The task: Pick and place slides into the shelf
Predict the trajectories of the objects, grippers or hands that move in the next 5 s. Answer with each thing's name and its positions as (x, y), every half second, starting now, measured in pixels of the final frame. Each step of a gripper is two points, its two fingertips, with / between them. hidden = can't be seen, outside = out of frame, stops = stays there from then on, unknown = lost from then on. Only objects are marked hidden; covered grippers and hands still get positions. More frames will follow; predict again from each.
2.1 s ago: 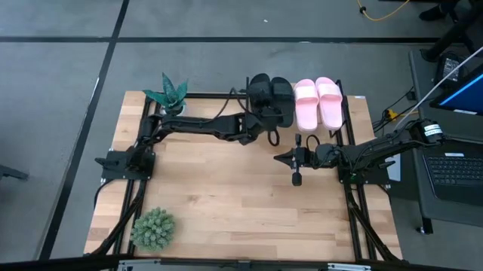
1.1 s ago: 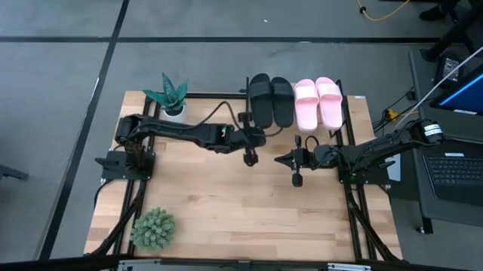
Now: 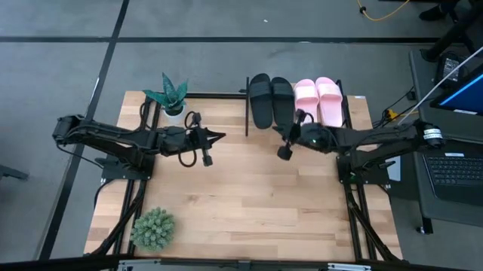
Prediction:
robot's left gripper: (225, 134)/(225, 134) (226, 133)/(226, 133) (225, 133)/(225, 133) (226, 134)/(226, 134) (224, 134)/(224, 134) (205, 128)/(205, 128) (191, 130)/(191, 130) (193, 137)/(193, 137) (194, 145)/(194, 145) (194, 148)/(194, 148) (195, 149)/(195, 149)
robot's right gripper: (272, 129)/(273, 129) (272, 125)/(272, 125) (265, 126)/(265, 126) (265, 132)/(265, 132) (266, 142)/(266, 142) (273, 142)/(273, 142) (274, 148)/(274, 148) (279, 155)/(279, 155) (284, 153)/(284, 153) (295, 151)/(295, 151) (298, 151)/(298, 151)

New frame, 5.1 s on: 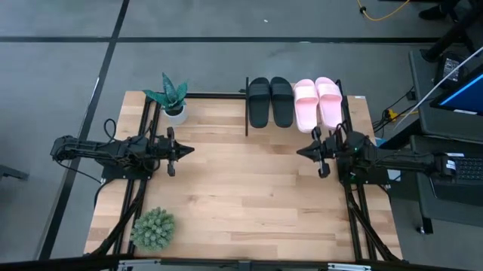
robot's right gripper: (297, 152)/(297, 151) (296, 155)/(296, 154) (296, 156)/(296, 155) (300, 156)/(300, 154) (305, 161)/(305, 160) (308, 171)/(308, 170) stops

